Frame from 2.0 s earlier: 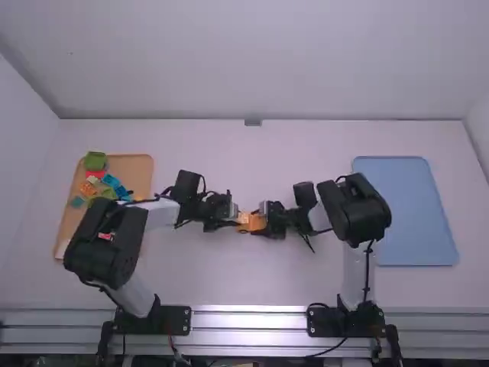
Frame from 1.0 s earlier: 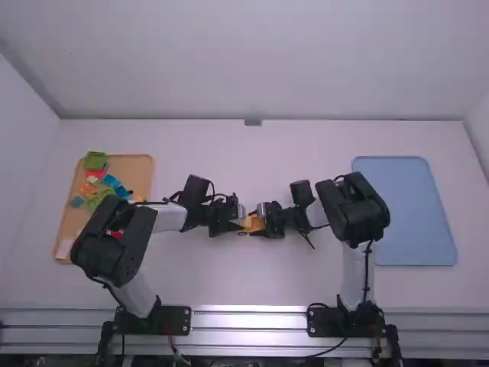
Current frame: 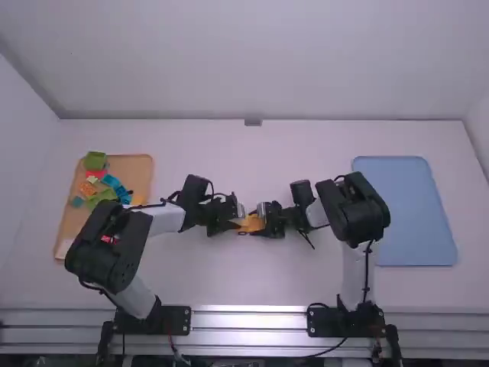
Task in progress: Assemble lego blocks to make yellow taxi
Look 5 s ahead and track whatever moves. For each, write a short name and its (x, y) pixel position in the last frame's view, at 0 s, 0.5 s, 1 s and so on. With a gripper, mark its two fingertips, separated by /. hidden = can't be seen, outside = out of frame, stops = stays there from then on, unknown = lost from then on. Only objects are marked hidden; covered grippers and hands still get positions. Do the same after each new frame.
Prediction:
robot's left gripper: (240, 217)/(240, 226) (240, 217)/(241, 225) (240, 218)/(241, 227) (243, 219)/(243, 228) (240, 214)/(242, 233) (242, 214)/(243, 235) (245, 224)/(245, 224) (248, 222)/(248, 222) (246, 221)/(246, 221) (222, 172)/(238, 199) (193, 169)/(221, 186)
robot's right gripper: (250, 232)/(249, 216) (250, 233)/(249, 217) (250, 233)/(249, 217) (250, 233)/(249, 217) (250, 233)/(249, 217) (250, 234)/(249, 217) (250, 234)/(249, 217) (251, 233)/(250, 216) (251, 233)/(249, 216) (251, 236)/(250, 209) (258, 208)/(263, 175)

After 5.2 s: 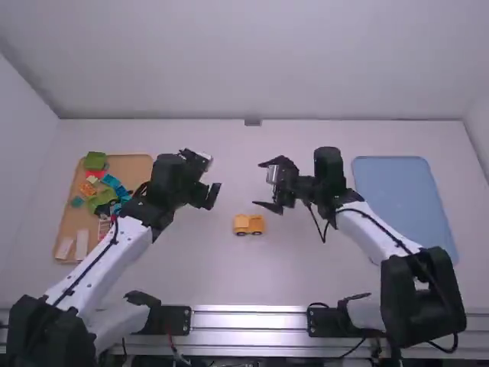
yellow lego brick: hidden hidden hidden hidden (137, 202) (137, 202) (137, 202) (137, 202) (137, 202) (137, 202) (136, 189)
robot's left gripper: (190, 170)/(219, 185) (136, 183)/(174, 178) (77, 221)/(113, 196) (36, 226)/(67, 192) (56, 179)/(87, 160) (122, 165)/(149, 167) (119, 189)/(139, 190) (137, 196)/(149, 198) (132, 196)/(145, 198) (129, 200)/(141, 201) (129, 203)/(140, 204)
robot's right gripper: (253, 200)/(258, 165) (235, 170)/(236, 136) (220, 172)/(221, 139) (221, 171)/(222, 138) (228, 165)/(230, 132) (226, 166)/(229, 133) (227, 168)/(230, 136) (230, 166)/(233, 135) stops

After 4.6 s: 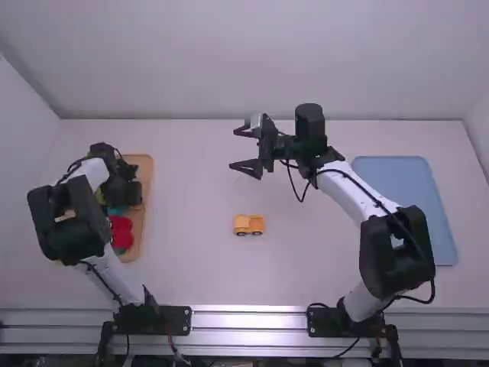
yellow lego brick: (137, 203) (136, 186) (134, 169) (169, 159) (219, 164) (232, 166) (245, 160) (264, 152) (280, 146) hidden hidden
robot's left gripper: (130, 202)/(141, 202) (130, 205)/(141, 205) (134, 202)/(142, 202) (164, 157)/(171, 162) (223, 161)/(226, 170) (236, 167)/(237, 178) (235, 165)/(237, 175) (229, 160)/(239, 187) (222, 158)/(237, 182) (220, 163)/(236, 186) (217, 164)/(234, 186)
robot's right gripper: (230, 165)/(234, 133) (230, 165)/(234, 133) (230, 165)/(234, 132) (229, 165)/(235, 134) (236, 176)/(233, 143) (228, 177)/(225, 155) (228, 170)/(226, 162) (248, 137)/(250, 129) (279, 162)/(287, 157) (284, 209)/(287, 201) (276, 222)/(277, 215)

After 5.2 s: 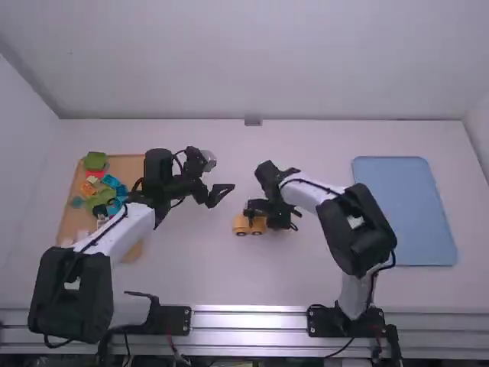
yellow lego brick: hidden hidden (283, 223) (283, 223) (283, 223) (283, 223) (283, 223) (283, 223) (280, 221) (270, 213) (262, 219)
robot's left gripper: (217, 164)/(234, 186) (213, 164)/(232, 184) (209, 164)/(229, 183) (214, 176)/(230, 199) (231, 195)/(232, 229) (233, 196)/(233, 231) (234, 196)/(234, 231) (234, 203)/(233, 237) (231, 201)/(234, 234) (245, 205)/(247, 234) (248, 215)/(249, 236)
robot's right gripper: (276, 226)/(276, 219) (278, 234)/(280, 206) (278, 210)/(281, 179) (290, 214)/(294, 183) (288, 223)/(295, 192) (287, 229)/(292, 200) (284, 233)/(284, 208) (282, 229)/(282, 215) (281, 226)/(280, 220) (270, 210)/(268, 203) (262, 223)/(262, 216)

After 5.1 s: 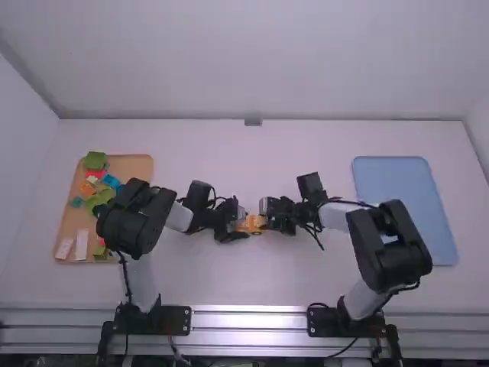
robot's left gripper: (248, 215)/(249, 235) (249, 218)/(250, 234) (251, 221)/(251, 238) (251, 219)/(251, 236) (251, 218)/(252, 235) (251, 217)/(252, 233) (251, 217)/(252, 234) (251, 218)/(252, 234) (251, 216)/(252, 232) (248, 201)/(251, 228) (216, 160)/(235, 185)
robot's right gripper: (260, 224)/(260, 217) (261, 225)/(261, 218) (257, 228)/(257, 220) (258, 228)/(258, 221) (256, 235)/(258, 207) (269, 218)/(269, 218) (261, 224)/(261, 224) (254, 224)/(254, 224) (255, 220)/(255, 216) (261, 184)/(275, 153) (258, 176)/(274, 144)

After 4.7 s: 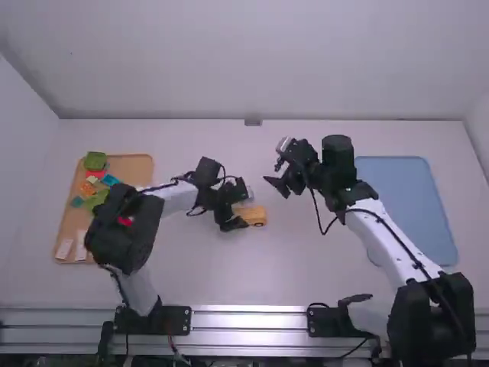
robot's left gripper: (243, 201)/(248, 226) (187, 149)/(218, 167) (87, 189)/(130, 171) (40, 231)/(72, 193) (30, 235)/(55, 199) (58, 191)/(79, 170) (73, 185)/(86, 174) (74, 191)/(84, 183) (81, 196)/(92, 187) (83, 198)/(96, 188) (84, 199)/(94, 190)
robot's right gripper: (264, 177)/(282, 148) (251, 172)/(264, 136) (240, 157)/(240, 124) (217, 164)/(218, 131) (215, 160)/(220, 127) (216, 159)/(221, 127) (216, 154)/(224, 122) stops

